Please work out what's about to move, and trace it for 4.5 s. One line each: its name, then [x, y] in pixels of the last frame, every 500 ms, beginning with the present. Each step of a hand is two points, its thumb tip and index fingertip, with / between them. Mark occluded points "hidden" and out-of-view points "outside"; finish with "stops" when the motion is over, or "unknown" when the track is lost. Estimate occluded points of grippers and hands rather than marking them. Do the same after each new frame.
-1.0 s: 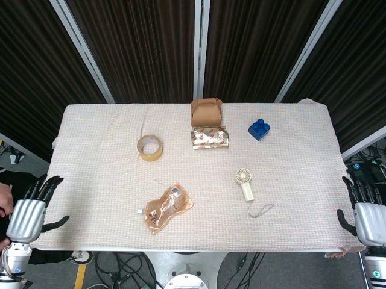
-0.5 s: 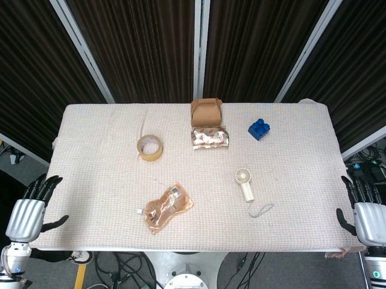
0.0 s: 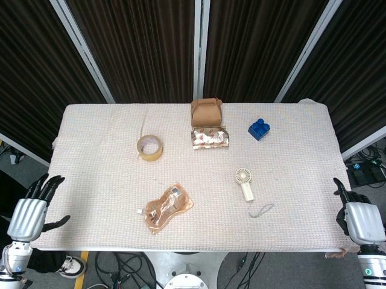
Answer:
right robot hand: [338, 218]/[334, 178] [302, 220]/[290, 185] [274, 216]/[261, 186] [262, 213]/[249, 185] [260, 211]/[247, 184] [260, 212]/[247, 184] [261, 210]/[248, 183] [279, 202]/[268, 169] [325, 205]/[323, 165] [337, 210]/[343, 173]

